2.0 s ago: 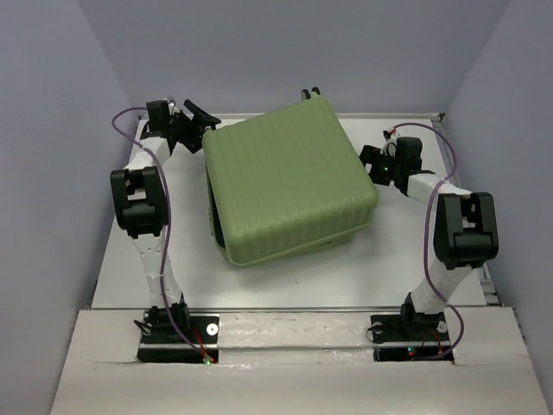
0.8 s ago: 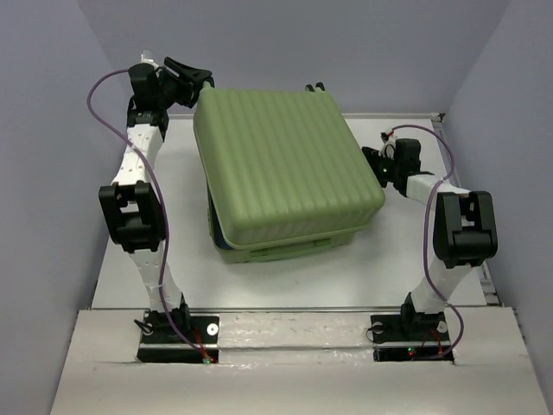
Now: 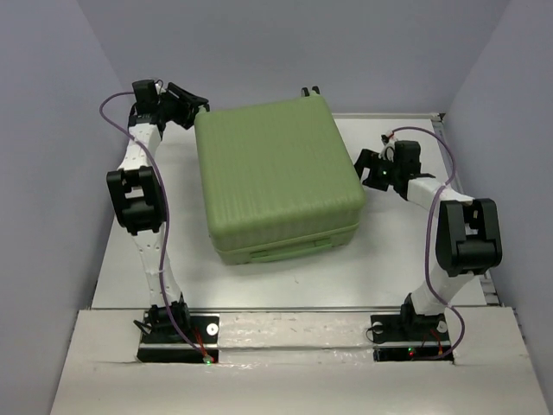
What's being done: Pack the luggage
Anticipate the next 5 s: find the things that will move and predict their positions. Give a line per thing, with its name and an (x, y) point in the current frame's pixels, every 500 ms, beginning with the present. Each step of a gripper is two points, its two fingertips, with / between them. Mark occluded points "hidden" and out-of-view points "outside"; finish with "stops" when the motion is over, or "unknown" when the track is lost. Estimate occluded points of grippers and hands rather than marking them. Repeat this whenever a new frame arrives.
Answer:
green hard-shell suitcase: (278, 177) (278, 177) (278, 177) (266, 178) (252, 178) (245, 177) (245, 177) (245, 177) (245, 177) (247, 174) (252, 166)
robot's left gripper: (201, 114)/(206, 100) (177, 96)/(189, 75) (264, 165)/(269, 166) (307, 266)/(309, 267) (275, 263)/(279, 263) (267, 259)/(273, 258) (268, 252)/(275, 252) (272, 249)/(278, 248) (277, 247)/(283, 247) (282, 241)/(288, 241) (297, 232)/(303, 233)
robot's right gripper: (343, 177)/(361, 182) (350, 178)/(365, 184) (369, 209)/(372, 210) (349, 222)/(350, 222) (315, 233)/(316, 233) (319, 243)/(326, 239) (314, 241)/(322, 232) (312, 235)/(319, 224) (312, 231)/(313, 230) (313, 236)/(313, 236) (302, 249)/(302, 249)

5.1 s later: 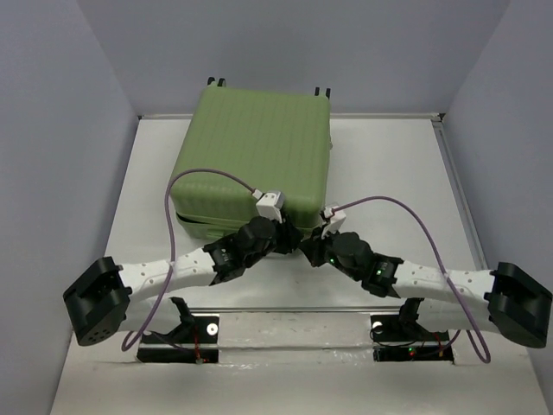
green hard-shell suitcase: (254, 164) (253, 164) (253, 164) (254, 167) (255, 171) (253, 173) (253, 173) (256, 173) (270, 169) (276, 164) (273, 164)
robot's left gripper: (296, 231)/(302, 232) (182, 168)/(210, 155) (167, 171)/(187, 156) (180, 177)/(201, 167) (168, 160)/(194, 151) (158, 167)/(187, 157) (147, 177)/(172, 160) (157, 182)/(173, 162) (186, 206)/(203, 186) (205, 235)/(228, 221) (187, 146)/(214, 132)
robot's right gripper: (297, 245)/(297, 245) (288, 244)/(288, 244) (288, 245)/(288, 245) (236, 238)/(236, 238) (213, 244)/(213, 244) (190, 243)/(191, 242) (282, 203)/(282, 203) (347, 174)/(347, 174) (330, 157)/(330, 157) (323, 116)/(343, 119) (331, 111)/(350, 104)

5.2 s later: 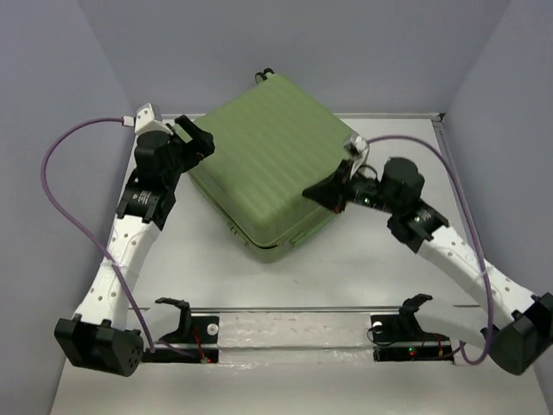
green hard-shell suitcase: (272, 164) (272, 164) (273, 164) (273, 163) (275, 161) (279, 158) stops
robot's left gripper: (186, 150)/(211, 135) (200, 205)/(216, 198) (238, 236)/(243, 234) (244, 236)/(248, 235) (253, 240)/(257, 239) (277, 247)/(281, 246) (210, 188)/(234, 180) (179, 156)/(197, 138) (181, 140)/(197, 122) (186, 135)/(200, 117) (190, 131)/(196, 119)
robot's right gripper: (305, 187)/(305, 187) (287, 256)/(298, 245) (278, 256)/(287, 247) (281, 245)/(289, 239) (283, 246)/(283, 246) (279, 252)/(279, 252) (271, 248)/(271, 248) (268, 248)/(268, 248) stops

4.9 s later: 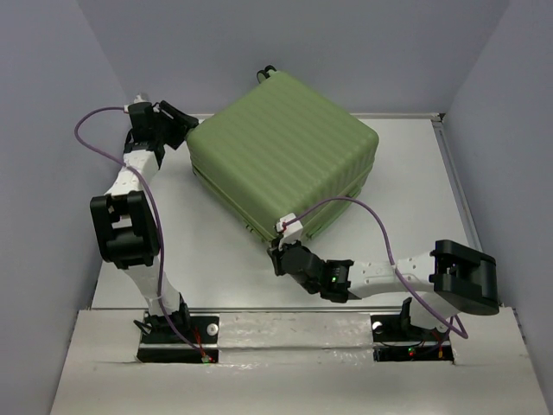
green hard-shell suitcase: (283, 156) (281, 157) (263, 158) (273, 160) (287, 161) (295, 159) (301, 158) (301, 158) (306, 157) (316, 152) (319, 150)
robot's left gripper: (189, 132)/(197, 120) (186, 131)/(192, 119) (158, 166)/(162, 152) (188, 194)/(193, 182) (219, 211)/(227, 202) (280, 234)/(280, 234) (238, 183)/(265, 183) (237, 226)/(264, 232) (252, 235)/(259, 237) (301, 240)/(306, 242) (304, 230)/(326, 234)
robot's right gripper: (266, 250)/(266, 250) (265, 249)/(265, 249) (293, 226)/(293, 226) (255, 236)/(255, 236) (262, 229)/(262, 229) (275, 248)/(275, 248) (270, 248)/(270, 248) (273, 250)/(273, 250) (276, 251)/(276, 251) (293, 246)/(293, 246) (289, 231)/(289, 231)

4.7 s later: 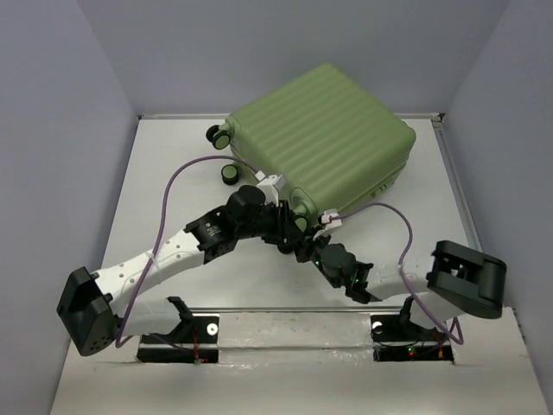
green hard-shell suitcase: (318, 150) (319, 151) (320, 152) (321, 154) (321, 155) (316, 156) (306, 157) (297, 150) (296, 154) (297, 164) (297, 166)
robot's left gripper: (301, 235)/(306, 236) (281, 199)/(308, 207) (197, 148)/(228, 150) (200, 139)/(229, 146) (210, 140)/(231, 147) (218, 141)/(232, 147) (209, 172)/(225, 175) (225, 182)/(240, 180) (244, 193)/(258, 191) (293, 207)/(293, 207) (201, 196)/(231, 195)
robot's right gripper: (287, 235)/(287, 235) (296, 239)/(296, 239) (301, 244)/(301, 244) (299, 246)/(299, 246) (298, 247)/(298, 247) (305, 248)/(305, 248) (315, 235)/(315, 235) (320, 217)/(320, 217) (293, 218)/(293, 218) (275, 220)/(275, 220) (287, 223)/(287, 223)

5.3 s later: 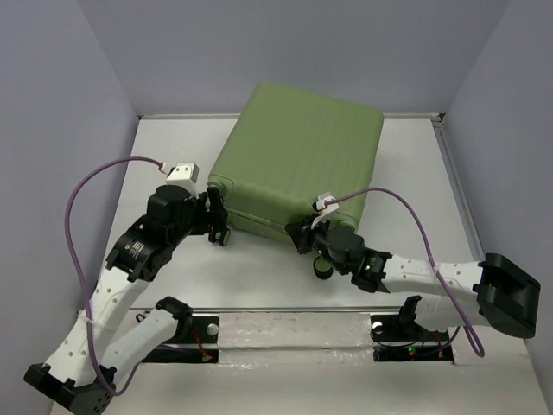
green hard-shell suitcase: (297, 166) (300, 164) (315, 162) (344, 166) (346, 169) (343, 173) (331, 168) (291, 162) stops
robot's left gripper: (195, 214)/(226, 213) (210, 211)/(229, 212) (235, 211)/(251, 213) (287, 227)/(298, 227) (278, 232)/(291, 232) (275, 232)/(287, 233) (274, 234)/(285, 235) (277, 242)/(289, 242) stops
robot's right gripper: (287, 223)/(287, 223) (288, 224)/(288, 224) (300, 221)/(300, 221) (303, 251)/(303, 251) (274, 260)/(286, 254) (386, 147)/(416, 158) (381, 136)/(403, 144) (320, 107)/(339, 109) (339, 120)/(344, 116) (323, 233)/(332, 230) (323, 215)/(331, 213)

